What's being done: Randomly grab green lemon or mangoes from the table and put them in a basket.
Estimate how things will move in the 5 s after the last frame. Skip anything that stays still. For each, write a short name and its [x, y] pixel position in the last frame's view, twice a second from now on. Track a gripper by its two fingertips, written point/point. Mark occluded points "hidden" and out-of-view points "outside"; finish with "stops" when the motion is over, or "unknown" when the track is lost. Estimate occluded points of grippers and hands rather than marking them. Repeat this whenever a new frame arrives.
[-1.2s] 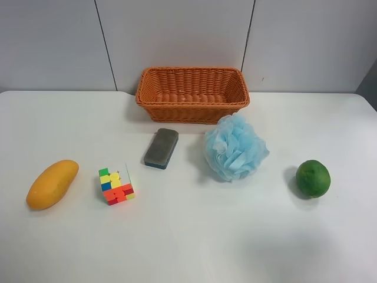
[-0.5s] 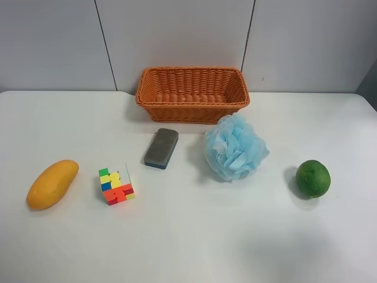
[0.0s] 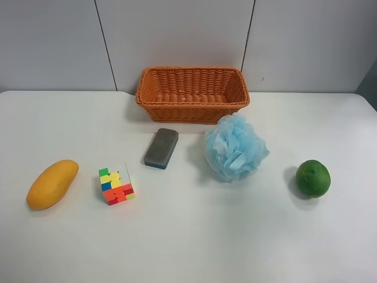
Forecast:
green lemon: [313, 179] [313, 179] [313, 179] [313, 179] [313, 179] [313, 180] [316, 179] [316, 157] [295, 115] [273, 73] [233, 73]
black robot gripper: outside outside [308, 169]/[359, 156] [297, 181]/[344, 168] [292, 196]/[333, 179] [294, 197]/[329, 182] [303, 192]/[330, 180] [300, 169]/[330, 158] [279, 127]/[309, 117] [258, 85]/[288, 77] [222, 83]/[246, 77]

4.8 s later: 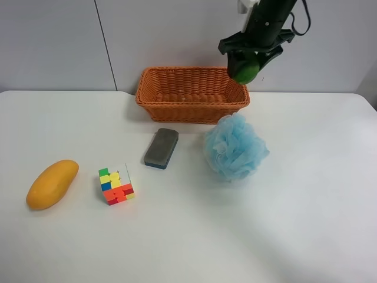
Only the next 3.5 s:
green lemon: [244, 67] [217, 83] [211, 88] [214, 92] [216, 96] stops
black robot gripper: [232, 78]/[257, 71] [207, 90]/[228, 86] [201, 96]/[223, 92] [210, 78]/[239, 72] [218, 60]/[256, 52] [223, 50]/[265, 41] outside outside

